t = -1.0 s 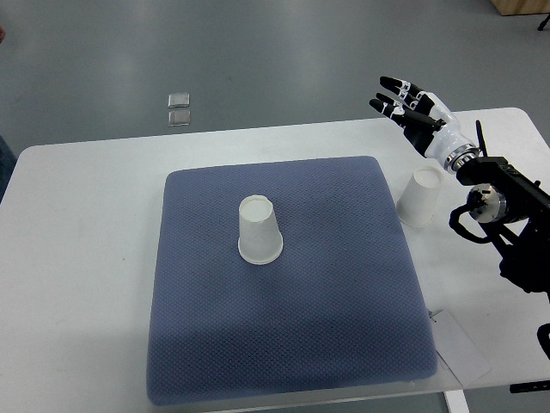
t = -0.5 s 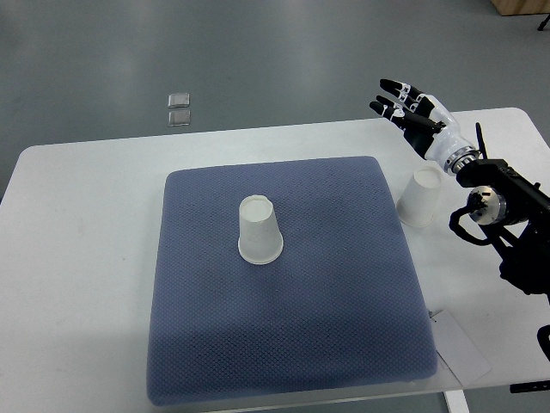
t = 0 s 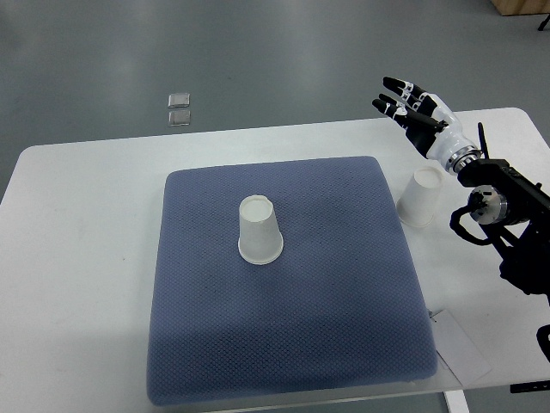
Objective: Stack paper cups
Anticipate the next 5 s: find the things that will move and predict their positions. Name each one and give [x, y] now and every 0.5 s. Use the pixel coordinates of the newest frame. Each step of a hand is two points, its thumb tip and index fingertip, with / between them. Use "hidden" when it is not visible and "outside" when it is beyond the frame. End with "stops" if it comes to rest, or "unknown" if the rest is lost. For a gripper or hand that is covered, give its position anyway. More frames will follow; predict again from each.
white paper cup: [420, 197] [420, 197] [420, 197] [420, 197] [420, 197] [420, 197] [421, 197] [422, 197] [423, 196] [423, 196] [413, 170]
robot hand: [398, 113]/[373, 102] [408, 109]/[384, 99] [456, 115]/[429, 111] [428, 160]/[418, 123] [417, 192]/[401, 157] [423, 197]/[408, 164] [428, 202]/[412, 170] [428, 203]/[412, 173] [427, 204]/[411, 176] [426, 203]/[410, 178] [415, 176]/[400, 152]

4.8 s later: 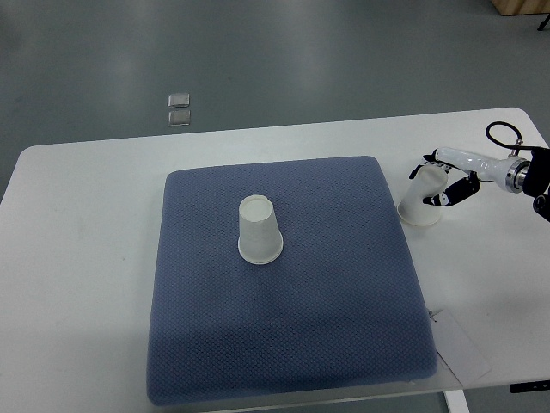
white paper cup: [423, 196] [386, 122] [261, 127] [235, 181] [252, 187] [251, 200] [250, 213] [250, 220] [251, 224] [251, 228] [250, 229]
robot hand: [424, 201]/[410, 178] [391, 130]/[371, 105] [271, 135]/[235, 113] [242, 189]/[205, 173] [256, 194]/[222, 179] [255, 207]/[222, 192] [255, 221]/[223, 205] [261, 231]/[226, 212] [273, 220]/[233, 198] [305, 176]/[276, 150] [363, 114]/[357, 80]

